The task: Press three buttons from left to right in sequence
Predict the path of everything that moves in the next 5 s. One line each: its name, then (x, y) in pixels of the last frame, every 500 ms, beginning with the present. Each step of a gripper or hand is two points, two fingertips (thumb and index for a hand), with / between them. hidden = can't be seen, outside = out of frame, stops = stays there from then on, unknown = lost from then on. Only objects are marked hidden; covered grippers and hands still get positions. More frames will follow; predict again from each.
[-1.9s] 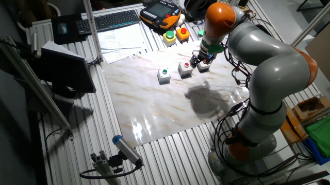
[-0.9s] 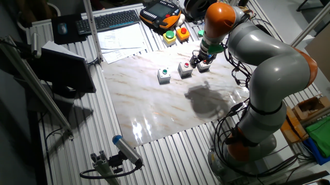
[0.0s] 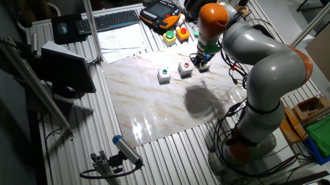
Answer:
gripper: (197, 67)/(201, 65) (198, 66)/(198, 66) (197, 67)/(197, 67) (197, 66)/(197, 66) (199, 66)/(199, 66) (199, 66)/(199, 66) (199, 66)/(199, 66) (202, 63)/(203, 63) (204, 62)/(204, 62) stops

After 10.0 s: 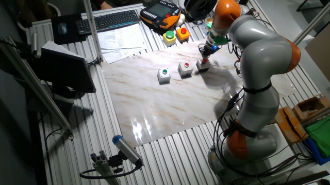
gripper: (203, 57)/(203, 57) (198, 58)/(198, 58) (194, 60)/(194, 60) (191, 62)/(191, 62) (191, 63)/(191, 63) (191, 63)/(191, 63) (189, 62)/(189, 62) (185, 63)/(188, 62) (181, 64)/(186, 63) stops

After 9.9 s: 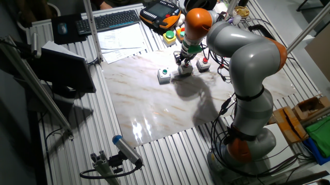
gripper: (179, 64)/(184, 62) (177, 64)/(182, 63) (173, 66)/(179, 64) (171, 67)/(178, 66) (170, 68)/(177, 67) (170, 68)/(177, 67) (171, 68)/(177, 66) (170, 69)/(176, 67) (168, 69)/(174, 67) stops

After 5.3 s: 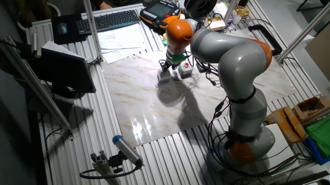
human hand: (111, 7)/(107, 9) (111, 7)/(107, 9) (111, 7)/(107, 9) (111, 7)/(107, 9) (111, 7)/(107, 9) (111, 7)/(107, 9) (111, 7)/(107, 9) (111, 7)/(107, 9) (111, 7)/(107, 9) (113, 6)/(109, 8) (121, 3)/(119, 6)
gripper: (166, 70)/(172, 68) (165, 70)/(172, 68) (165, 70)/(171, 68) (165, 70)/(171, 69) (165, 71)/(171, 69) (165, 71)/(171, 69) (165, 70)/(171, 68) (168, 67)/(174, 66) (173, 64)/(178, 63) (180, 62)/(180, 62) (182, 62)/(182, 62)

